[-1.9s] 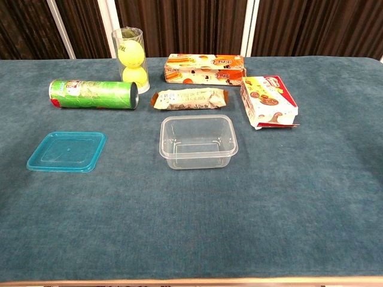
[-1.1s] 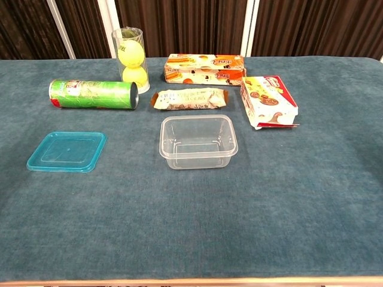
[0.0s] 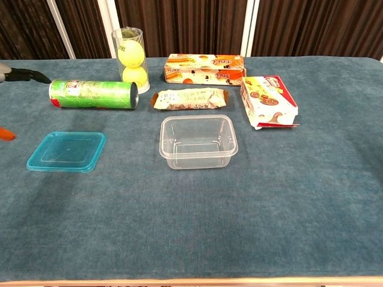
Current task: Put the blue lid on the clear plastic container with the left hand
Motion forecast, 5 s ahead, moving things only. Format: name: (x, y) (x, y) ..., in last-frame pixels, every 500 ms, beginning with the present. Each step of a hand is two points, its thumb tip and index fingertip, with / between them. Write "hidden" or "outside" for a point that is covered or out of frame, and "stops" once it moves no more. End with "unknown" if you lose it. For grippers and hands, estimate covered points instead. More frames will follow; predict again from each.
left robot hand: (14, 137)/(50, 83) (35, 145)/(71, 91) (41, 157)/(81, 105) (45, 166)/(85, 115) (48, 170)/(88, 120) (52, 172)/(91, 122) (56, 173)/(93, 123) (56, 174)/(92, 124) (57, 174)/(93, 124) (57, 174)/(95, 126) (53, 171)/(89, 124)

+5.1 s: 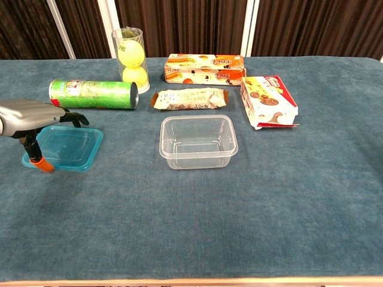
blue plastic lid: (63, 148) (62, 141) (75, 128) (99, 113) (138, 103) (163, 104) (179, 109) (186, 113) (190, 116) (197, 123) (198, 126)
left robot hand: (52, 170)/(88, 124) (51, 161)/(86, 116) (63, 149)/(99, 104) (87, 134)/(122, 87) (128, 124)/(158, 80) (159, 124)/(180, 83) (176, 129)/(192, 86) (183, 134)/(197, 91) (188, 138)/(202, 94) (195, 145)/(208, 100) (197, 148)/(207, 103)

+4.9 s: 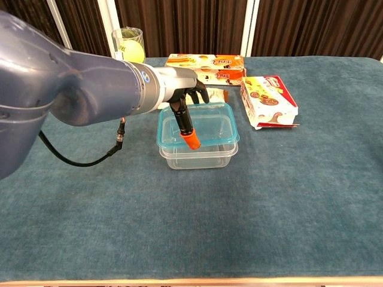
blue plastic lid: (197, 125) (199, 129) (198, 129) (199, 132) (199, 132) (198, 134) (198, 135) (198, 136) (199, 136) (198, 135) (196, 133)
left robot hand: (196, 148)/(207, 102) (198, 151)/(208, 106) (197, 151)/(207, 106) (199, 154)/(209, 109) (199, 154)/(208, 109) (198, 156)/(208, 112) (198, 158)/(208, 113) (199, 158)/(207, 114) (200, 159)/(206, 114) (198, 158)/(205, 113) (196, 156)/(203, 111)

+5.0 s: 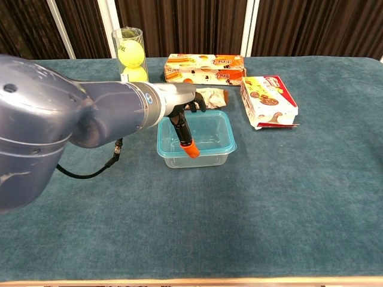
left robot hand: (196, 156)/(203, 111) (193, 149)/(203, 109) (194, 149)/(205, 109) (196, 134)/(208, 99) (197, 97)/(206, 83) (197, 87)/(201, 85) (197, 88)/(200, 88) (203, 102)/(206, 101) (214, 108)/(216, 107) (218, 112)/(220, 112) (219, 111)/(221, 110)

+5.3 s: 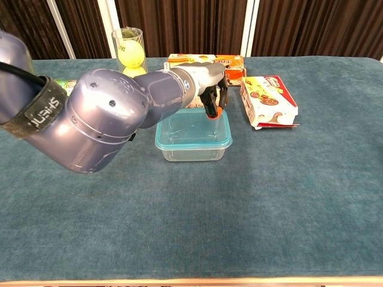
left robot hand: (220, 109)/(222, 108) (217, 113)/(219, 112) (216, 117)/(218, 116) (217, 117)/(219, 116) (221, 114)/(223, 113) (227, 118)/(229, 117) (225, 130)/(227, 129) (221, 136)/(224, 136) (221, 138)/(224, 138) (221, 138)/(224, 138) (225, 135)/(228, 135)

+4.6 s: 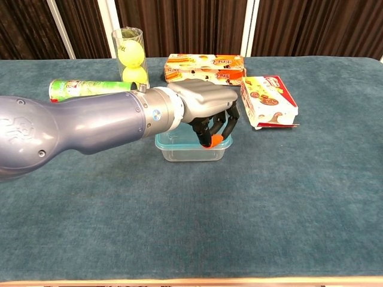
blue plastic lid: (193, 129) (193, 129) (193, 129) (194, 131) (194, 132) (196, 134) (198, 137) (199, 137) (197, 137) (195, 133) (193, 129)
left robot hand: (221, 138)/(224, 138) (226, 135)/(229, 134) (224, 138)/(227, 138) (222, 141)/(225, 141) (221, 143)/(224, 142) (220, 146)/(223, 145) (223, 150)/(226, 149) (223, 151)/(226, 150) (221, 150)/(224, 149) (217, 137)/(220, 135) (176, 94)/(190, 73)

